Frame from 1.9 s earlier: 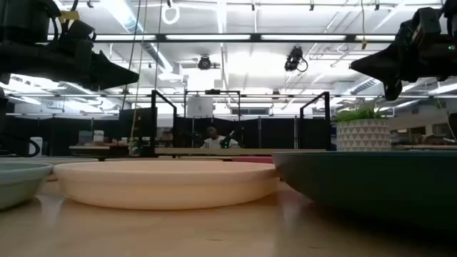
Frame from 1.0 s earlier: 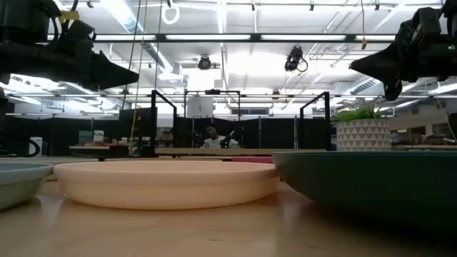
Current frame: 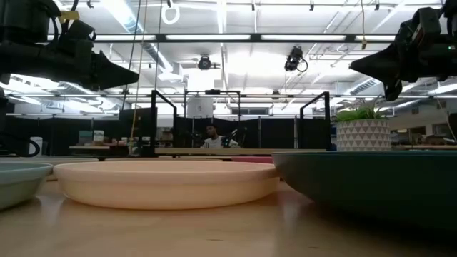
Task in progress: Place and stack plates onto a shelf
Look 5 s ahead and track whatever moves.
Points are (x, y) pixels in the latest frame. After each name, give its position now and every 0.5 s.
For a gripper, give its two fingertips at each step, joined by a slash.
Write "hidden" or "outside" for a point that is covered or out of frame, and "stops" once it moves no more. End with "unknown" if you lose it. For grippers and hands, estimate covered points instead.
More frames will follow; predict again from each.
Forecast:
robot's left gripper: (138, 80)/(139, 77) (138, 80)/(139, 77) (138, 59)/(139, 55) (138, 57)/(139, 52) (139, 42)/(135, 36) (141, 40)/(138, 35) (142, 41)/(138, 35) (143, 44)/(141, 40) stops
robot's right gripper: (350, 66)/(350, 67) (350, 66)/(350, 67) (350, 65)/(350, 66) (351, 51)/(351, 52) (342, 58)/(342, 59) (320, 84)/(320, 84) (337, 109)/(336, 110) (377, 138)/(372, 138) (397, 157)/(392, 155) (408, 165)/(407, 164) (422, 138)/(422, 138)

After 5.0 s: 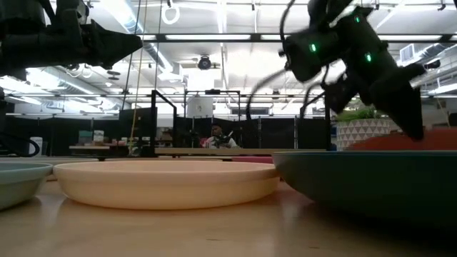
orange plate: (414, 148) (335, 104) (271, 99) (271, 121) (273, 127) (271, 127) (272, 133) (273, 141) stops
pink plate: (288, 166) (288, 166) (288, 166) (288, 166) (288, 166) (288, 166) (288, 166) (288, 166) (288, 166) (288, 166) (284, 153)
robot's left gripper: (143, 44)/(141, 40) (143, 45)/(141, 40) (144, 55)/(142, 47) (144, 60)/(142, 52) (144, 60)/(142, 52) (144, 60)/(142, 52) (144, 60)/(142, 52) (144, 60)/(142, 52) (144, 57)/(142, 50) (143, 45)/(141, 41) (143, 44)/(141, 40)
robot's right gripper: (422, 138)/(422, 138) (350, 76)/(349, 77) (297, 96)/(296, 96) (296, 120)/(296, 120) (297, 125)/(296, 124) (293, 125)/(293, 125) (294, 126)/(292, 125) (304, 125)/(301, 125) (313, 129)/(310, 129) (352, 135)/(339, 134) (379, 158)/(354, 153)

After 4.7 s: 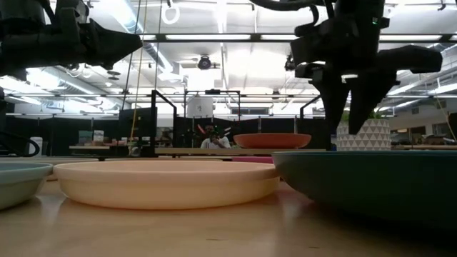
pink plate: (288, 166) (282, 145) (275, 123) (268, 101) (270, 114) (273, 125) (276, 133) stops
robot's left gripper: (143, 43)/(141, 39) (143, 44)/(141, 40) (143, 45)/(141, 40) (143, 45)/(141, 40) (143, 48)/(141, 42) (144, 52)/(141, 46) stops
robot's right gripper: (353, 134)/(335, 131) (379, 167)/(358, 162) (356, 166)/(355, 165) (310, 91)/(308, 91) (288, 108)/(287, 107) (289, 127)/(288, 126) (290, 134)/(288, 132) (282, 118)/(279, 117) (239, 115)/(235, 114) (221, 146)/(217, 143) (219, 175)/(213, 172)

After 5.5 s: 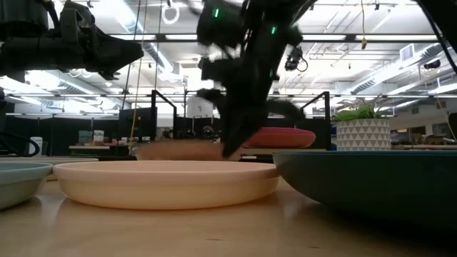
peach plate: (188, 153) (184, 85) (188, 119) (195, 127) (200, 136) (199, 143) stops
robot's right gripper: (225, 156)/(224, 156) (212, 87)/(212, 87) (198, 120)/(198, 120) (206, 124)/(206, 124) (202, 121)/(202, 120) (223, 129)/(222, 127) (221, 137)/(220, 135) (215, 135)/(214, 133) (213, 138)/(211, 135) (211, 137)/(210, 134) (208, 128)/(207, 125)

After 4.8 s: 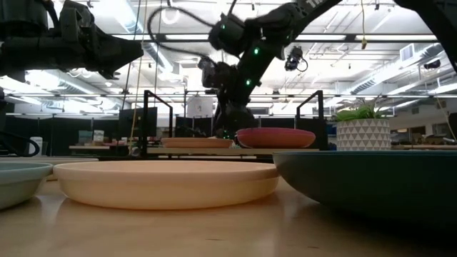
dark teal plate: (407, 187) (407, 187) (407, 187) (409, 182) (412, 174) (392, 141) (322, 105) (264, 107) (268, 116) (272, 126) (275, 132)
robot's right gripper: (215, 129)/(214, 125) (212, 131)/(210, 133) (321, 139)/(308, 148) (363, 154)/(346, 162) (355, 158)/(355, 158) (337, 147)/(337, 147) (273, 104)/(273, 104) (258, 95)/(258, 95) (264, 97)/(264, 97) stops

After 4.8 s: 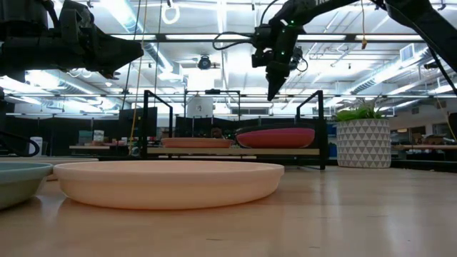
beige plate: (39, 168) (39, 168) (39, 168) (39, 168) (39, 168) (39, 168) (39, 168) (39, 168) (39, 168) (86, 130) (146, 92)
robot's left gripper: (144, 52)/(142, 47) (144, 56)/(142, 50) (144, 59)/(142, 54) (142, 38)/(139, 30) (150, 49)/(145, 36) (81, 78)/(83, 57) (80, 124)/(92, 118) (57, 146)/(69, 148) (50, 170)/(57, 176) (39, 156)/(39, 156) (176, 59)/(177, 58)
robot's right gripper: (268, 99)/(267, 99) (250, 93)/(250, 95) (248, 117)/(247, 118) (263, 116)/(261, 115) (273, 107)/(271, 106) (280, 98)/(278, 98) (283, 95)/(282, 96) (282, 94)/(281, 94) (283, 97)/(282, 97) (283, 99)/(283, 99) (284, 101)/(283, 101)

